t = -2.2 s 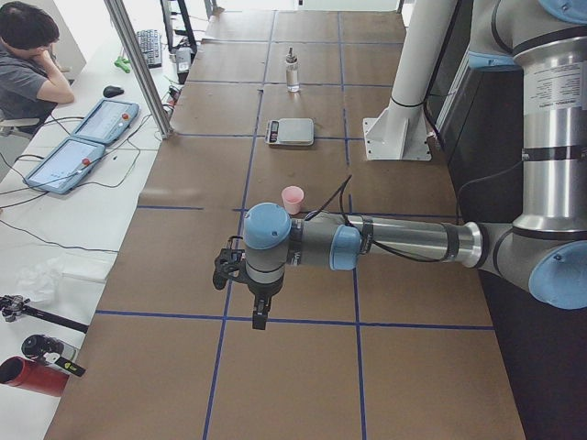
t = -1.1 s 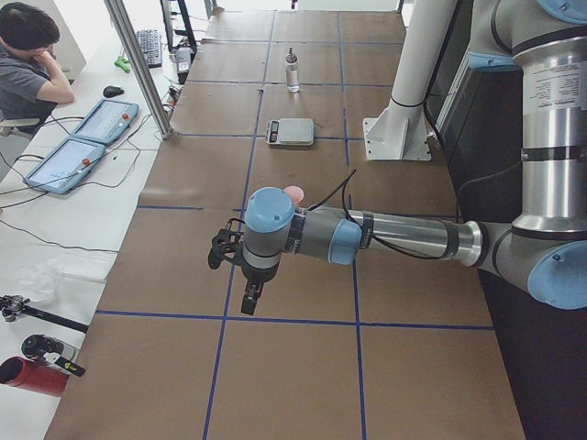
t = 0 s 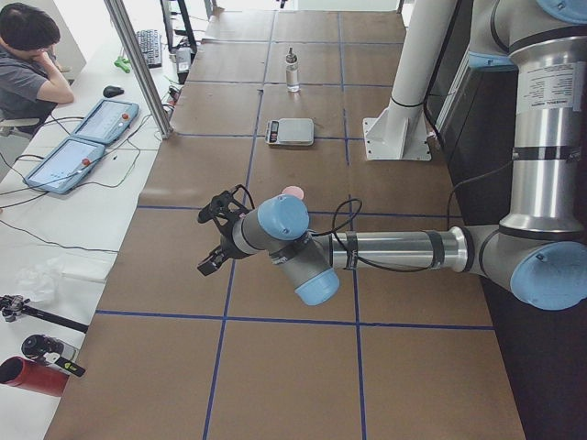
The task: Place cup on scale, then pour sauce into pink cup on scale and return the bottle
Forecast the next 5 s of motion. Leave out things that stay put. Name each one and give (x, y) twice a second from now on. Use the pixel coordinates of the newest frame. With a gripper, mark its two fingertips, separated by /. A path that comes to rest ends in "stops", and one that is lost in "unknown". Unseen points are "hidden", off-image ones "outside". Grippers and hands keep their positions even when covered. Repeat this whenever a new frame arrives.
pink cup: (293, 200) hidden hidden hidden (293, 200) (293, 200) (291, 198) (288, 189) (279, 165) (271, 141) (269, 124)
robot's left gripper: (205, 264)/(229, 240) (240, 235)/(259, 211) (259, 224)/(271, 199) (277, 215)/(284, 193) (281, 211)/(285, 196) (286, 207)/(289, 194) (288, 207)/(290, 197) (290, 202)/(290, 202) (283, 191)/(283, 191) (267, 154)/(267, 154) (269, 125)/(269, 124)

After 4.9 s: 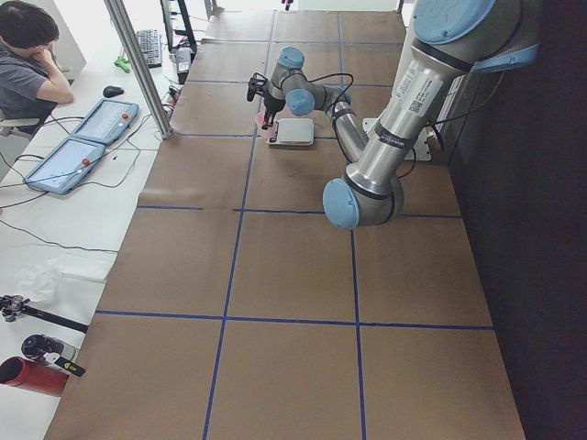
pink cup: (265, 125) (277, 122) (286, 120) stops
robot's left gripper: (265, 130)/(265, 129) (280, 122)/(280, 122) (287, 124)/(287, 123) (288, 127)/(289, 118) (285, 128)/(289, 112) (249, 144)/(260, 129) (217, 208)/(233, 190) (238, 308)/(253, 279) (261, 336)/(273, 303) (269, 341)/(278, 307) (271, 336)/(279, 302)
robot's right gripper: (285, 9)/(281, 3) (285, 9)/(281, 3) (285, 9)/(281, 3) (285, 9)/(281, 3) (284, 8)/(281, 2) (282, 5)/(280, 1) (286, 20)/(285, 17) (297, 32)/(297, 26) (309, 60)/(308, 50) (307, 71)/(306, 61) (303, 75)/(302, 66)

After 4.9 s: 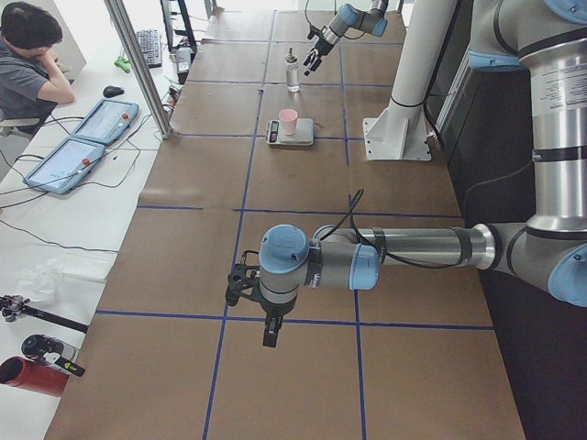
clear glass sauce bottle: (292, 73) (292, 73) (292, 73) (292, 73) (292, 73) (292, 73) (292, 73) (292, 73) (291, 71) (289, 66) (285, 62)
robot's left gripper: (271, 338)/(279, 304) (271, 332)/(279, 297) (270, 329)/(278, 294) stops
robot's right gripper: (305, 74)/(303, 65) (301, 78)/(300, 69) (299, 81)/(299, 71) (297, 82)/(296, 72) (294, 81)/(293, 70) (292, 81)/(292, 70) (291, 80)/(290, 69) (290, 80)/(289, 69) (286, 77)/(286, 69) (285, 73)/(284, 64) (281, 67)/(278, 57)

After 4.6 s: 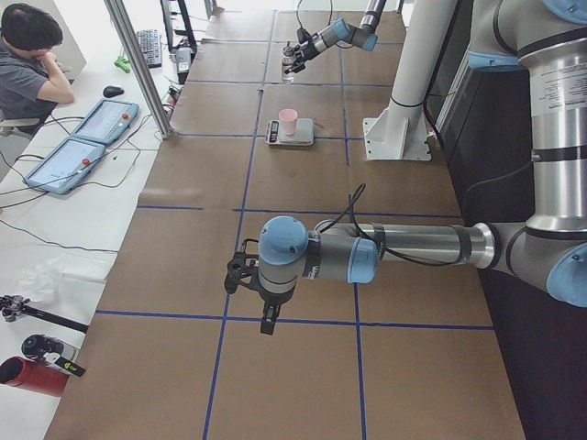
clear glass sauce bottle: (288, 65) (285, 61) (281, 58) (280, 67) (280, 79) (280, 92) (278, 88) (277, 85) stops
robot's right gripper: (284, 72)/(283, 63) (281, 67)/(278, 57) (279, 65)/(274, 54) (278, 77)/(272, 64) (279, 91)/(273, 78) (277, 95)/(271, 85) (274, 90)/(268, 81) stops

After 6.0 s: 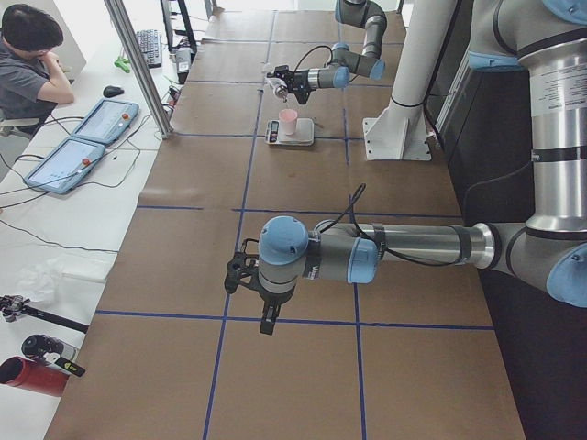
clear glass sauce bottle: (276, 82) (281, 81) (286, 80) (291, 79) (292, 77) stops
robot's right gripper: (272, 86)/(267, 76) (275, 85)/(270, 72) (284, 85)/(280, 71) (289, 87)/(286, 78) (291, 79)/(289, 71) stops

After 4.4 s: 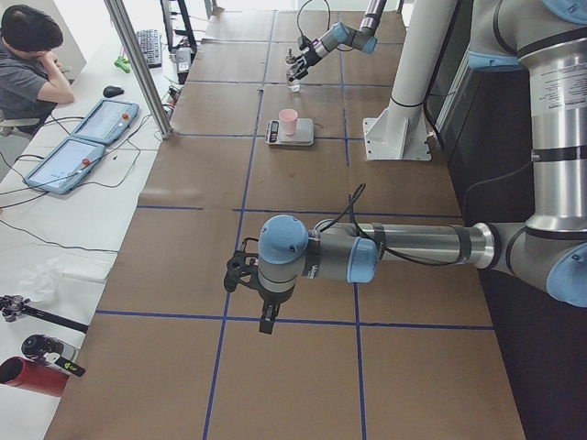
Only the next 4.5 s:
robot's right gripper: (289, 79)/(288, 71) (289, 80)/(288, 71) (290, 80)/(289, 69) (291, 79)/(289, 69) (295, 79)/(293, 69) (302, 77)/(299, 67) (307, 67)/(304, 57) (290, 43)/(287, 33) (275, 11)/(273, 2) (283, 1)/outside

